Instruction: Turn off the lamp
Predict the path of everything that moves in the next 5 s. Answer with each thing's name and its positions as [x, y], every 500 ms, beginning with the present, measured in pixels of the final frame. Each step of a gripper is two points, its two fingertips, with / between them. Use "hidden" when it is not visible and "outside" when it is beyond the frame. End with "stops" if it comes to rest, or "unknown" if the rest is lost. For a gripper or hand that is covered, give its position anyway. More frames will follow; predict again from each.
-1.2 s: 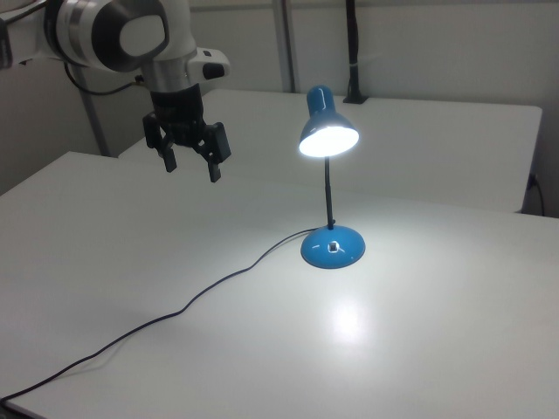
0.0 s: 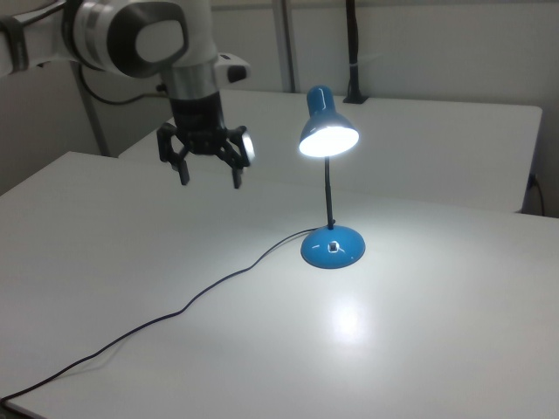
gripper: [237, 185]/[189, 182] [309, 228]/[256, 234] [340, 252]/[329, 252] [339, 248]/[339, 248] [339, 246]/[339, 246] [332, 244]/[332, 244] [334, 243]/[334, 243] [334, 244]/[334, 244] [338, 258]/[338, 258] [315, 262]/[304, 260] [287, 231]/[238, 221]

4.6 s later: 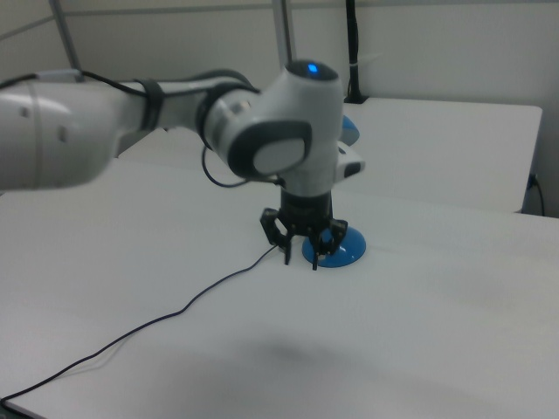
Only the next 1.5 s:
gripper: [315, 266]/[290, 261] [262, 207]/[215, 194] [202, 174]/[162, 161] [211, 175]/[170, 167]

